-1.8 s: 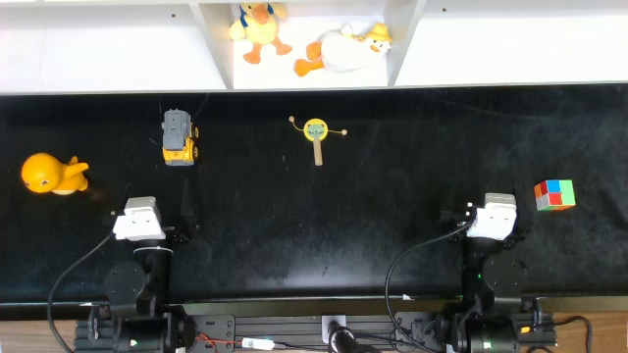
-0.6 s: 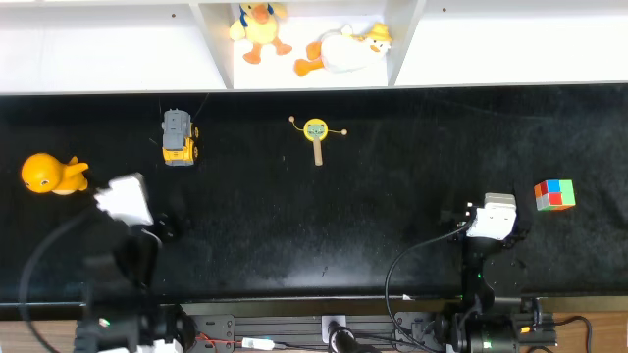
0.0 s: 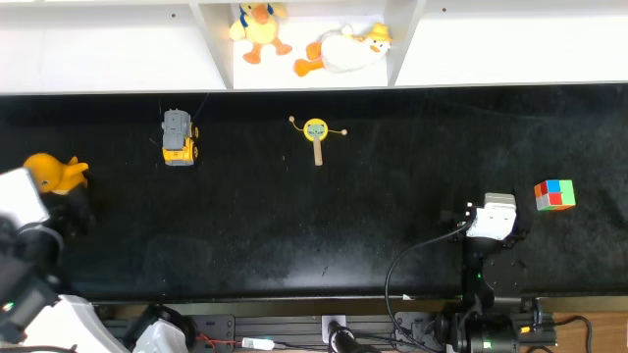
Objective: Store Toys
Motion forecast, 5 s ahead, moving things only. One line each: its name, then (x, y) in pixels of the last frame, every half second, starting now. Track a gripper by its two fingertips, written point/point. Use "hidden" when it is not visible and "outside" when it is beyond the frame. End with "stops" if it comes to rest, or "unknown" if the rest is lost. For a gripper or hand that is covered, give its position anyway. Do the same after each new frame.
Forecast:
orange dinosaur toy: (54, 175) (54, 175) (54, 175) (69, 152) (84, 130) (75, 102) (59, 72) (60, 62) (69, 61) stops
robot's left gripper: (26, 207)/(80, 186) outside/(45, 193) (18, 178)/(68, 169) (43, 176)/(49, 175) (68, 132)/(74, 132) (75, 112)/(81, 110) (42, 71)/(49, 69) (45, 62)/(52, 60) (54, 60)/(62, 58) (41, 58)/(87, 48) (41, 71)/(93, 60)

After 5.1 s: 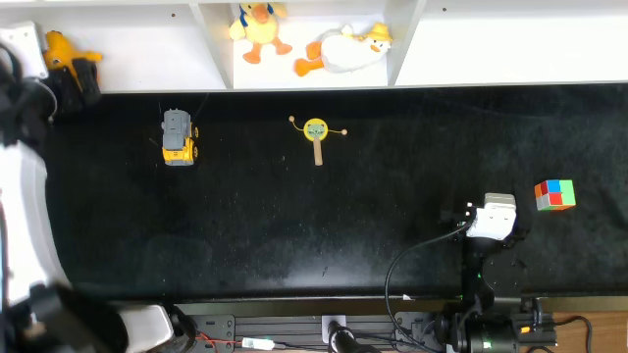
grey and yellow toy truck: (180, 138) (180, 138) (180, 137) (182, 135) (184, 140) (172, 122) (165, 91) (168, 62) stops
robot's left gripper: (36, 76)/(90, 65) (115, 169)/(163, 159) (156, 150)/(201, 149) (169, 143)/(193, 143) (170, 149)/(190, 148) (158, 155)/(180, 155) (146, 88)/(169, 89) (142, 64)/(181, 66) (125, 134)/(179, 134) (136, 177)/(190, 177) (132, 183)/(186, 180)

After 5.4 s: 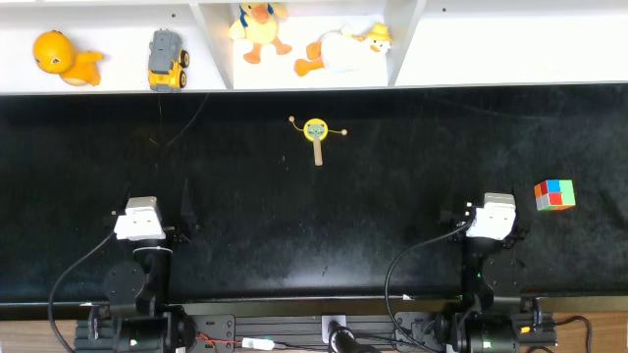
yellow rattle drum: (316, 137) (316, 137) (316, 137) hidden hidden hidden (458, 157) hidden hidden hidden hidden
robot's right gripper: (455, 184)/(512, 188) (415, 199)/(468, 194) (338, 169)/(385, 173) (303, 155)/(347, 156) (317, 160)/(335, 160) (323, 157)/(328, 157) (416, 182)/(422, 184) (471, 101)/(477, 102) (445, 79)/(451, 78) (430, 65)/(435, 64) (415, 86)/(462, 81)

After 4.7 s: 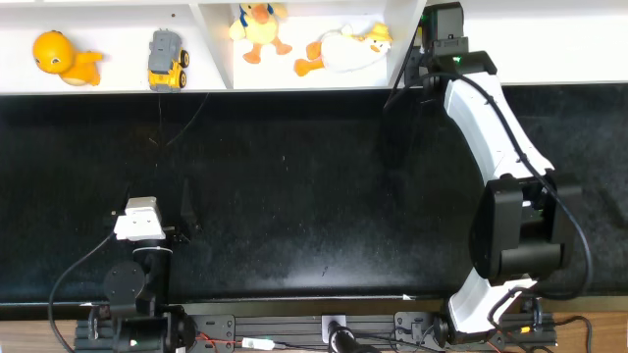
multicoloured puzzle cube: hidden hidden (554, 195) hidden hidden hidden (547, 194) (572, 161) hidden hidden (543, 53)
robot's right gripper: (416, 66)/(443, 63) (424, 111)/(477, 106) (453, 173)/(512, 174) (484, 175)/(544, 182) (550, 189)/(605, 200) (533, 192)/(583, 196) (535, 187)/(561, 189) (561, 136)/(589, 141) (561, 68)/(589, 72) (546, 42)/(574, 46) (524, 53)/(576, 60)

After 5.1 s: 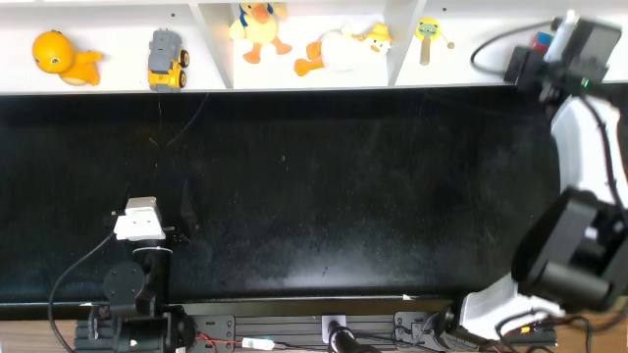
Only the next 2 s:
robot's right gripper: (519, 68)/(571, 75) (431, 158)/(482, 151) (414, 185)/(466, 178) (431, 177)/(487, 174) (431, 177)/(487, 174)

